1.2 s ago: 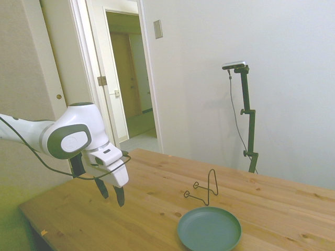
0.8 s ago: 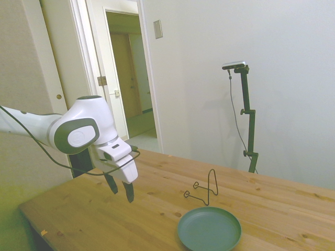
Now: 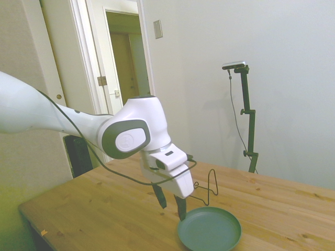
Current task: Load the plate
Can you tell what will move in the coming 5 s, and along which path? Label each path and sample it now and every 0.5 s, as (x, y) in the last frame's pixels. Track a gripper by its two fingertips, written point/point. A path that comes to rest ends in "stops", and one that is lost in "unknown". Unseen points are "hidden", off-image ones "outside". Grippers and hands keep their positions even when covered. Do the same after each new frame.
teal round plate: (209, 230) (209, 230) (209, 230) (209, 230) (209, 230) (209, 229) (209, 229) (209, 228) (207, 225) (194, 202) (190, 170)
gripper: (184, 218)/(167, 206) (210, 218)/(190, 206) (254, 232)/(228, 216) (258, 242)/(231, 226) (245, 246)/(220, 229) (247, 247)/(222, 230) (241, 243)/(226, 233) (236, 238)/(235, 237) (238, 232)/(238, 232) (219, 203)/(219, 203) (203, 159)/(203, 159)

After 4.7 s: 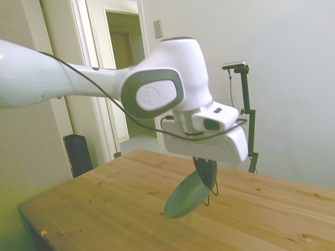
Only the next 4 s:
teal round plate: (188, 193) (191, 160) (196, 160) (202, 160) (207, 161) (206, 166) (205, 170) (204, 172) (203, 178)
gripper: (212, 188)/(212, 188) (204, 152)/(204, 152) (206, 143)/(206, 143) (211, 145)/(211, 145) (211, 150)/(211, 150) (208, 154)/(208, 154) (208, 158)/(208, 158) (207, 160)/(207, 160) (208, 157)/(205, 158)

